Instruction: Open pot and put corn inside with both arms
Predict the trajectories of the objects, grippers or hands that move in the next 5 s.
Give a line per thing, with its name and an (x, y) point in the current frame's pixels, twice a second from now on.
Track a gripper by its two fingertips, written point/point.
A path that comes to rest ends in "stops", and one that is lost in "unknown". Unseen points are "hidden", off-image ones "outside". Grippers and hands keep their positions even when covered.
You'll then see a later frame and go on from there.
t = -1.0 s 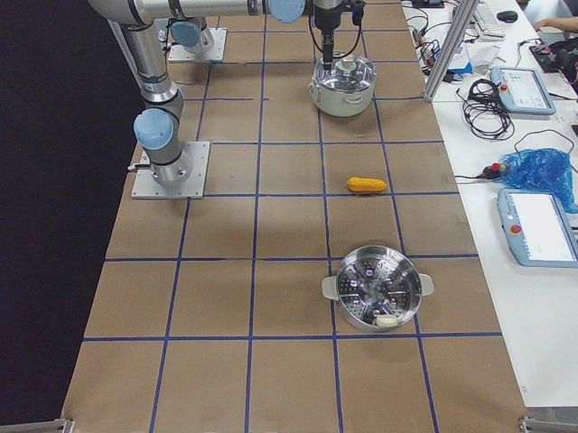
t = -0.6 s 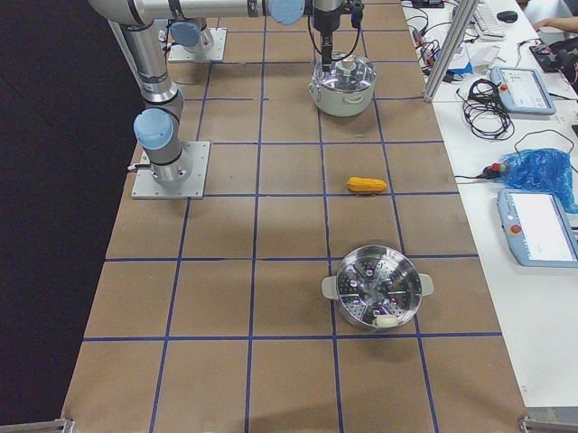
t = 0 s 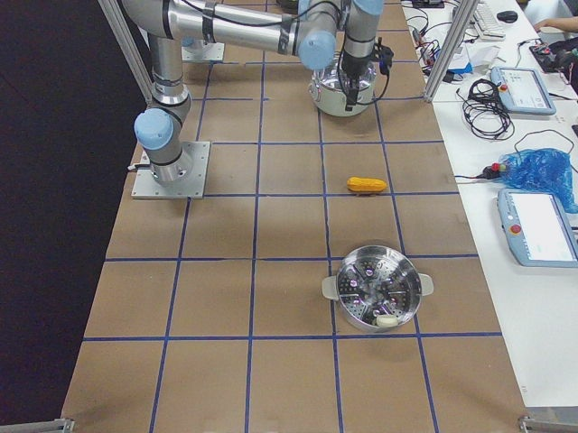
yellow corn cob: (367, 185) (367, 185) (366, 172) (365, 149) (364, 125) (359, 96) (352, 70) (348, 77) (344, 83) stops
glass pot lid: (344, 70) (344, 70) (344, 70) (344, 70) (344, 70) (343, 59) (341, 44) stops
right gripper: (350, 111)/(350, 100) (367, 164)/(367, 154) (374, 176)/(373, 167) (370, 154)/(370, 144) (367, 131)/(366, 122) (362, 103)/(361, 94) (355, 76)/(355, 68) (353, 82)/(352, 74) (351, 88)/(350, 80) (336, 80)/(336, 72) (318, 68)/(318, 60)
left gripper: outside (352, 50)/(349, 39) (351, 53)/(348, 43) (350, 58)/(347, 50) (348, 64)/(346, 57) (346, 56)/(345, 50) (344, 41)/(343, 36) (344, 41)/(343, 36) (344, 41)/(343, 36) outside outside

